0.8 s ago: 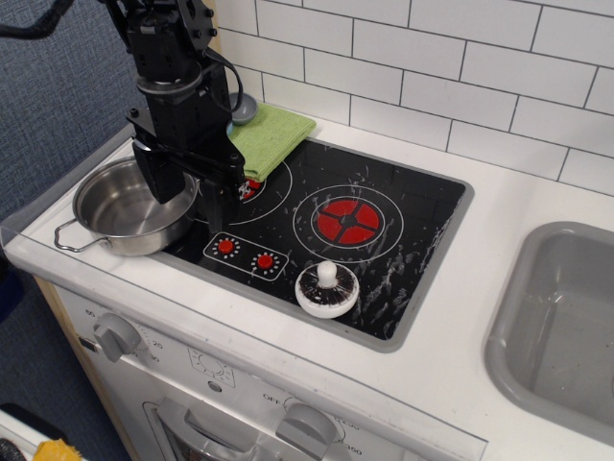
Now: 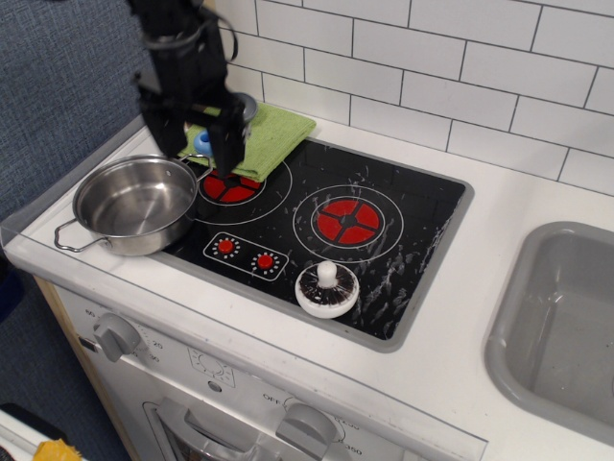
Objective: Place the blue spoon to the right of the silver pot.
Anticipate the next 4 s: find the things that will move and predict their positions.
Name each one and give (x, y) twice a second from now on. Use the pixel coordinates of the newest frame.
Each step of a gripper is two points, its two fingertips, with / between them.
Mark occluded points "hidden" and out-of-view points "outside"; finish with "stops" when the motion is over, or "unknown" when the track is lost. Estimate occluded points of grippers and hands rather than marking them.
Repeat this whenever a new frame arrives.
blue-handled spoon: (225, 125) (225, 125) (225, 125) (231, 131) (251, 155) (266, 179) (259, 203) (251, 227) (247, 242)
black gripper: (173, 154)/(226, 173) (180, 123)/(230, 138) (188, 137)/(226, 152) (198, 150)/(222, 160) (213, 175)/(241, 187) (223, 198)/(255, 213) (213, 212)/(256, 235) (203, 227)/(256, 257) (189, 230)/(249, 266)

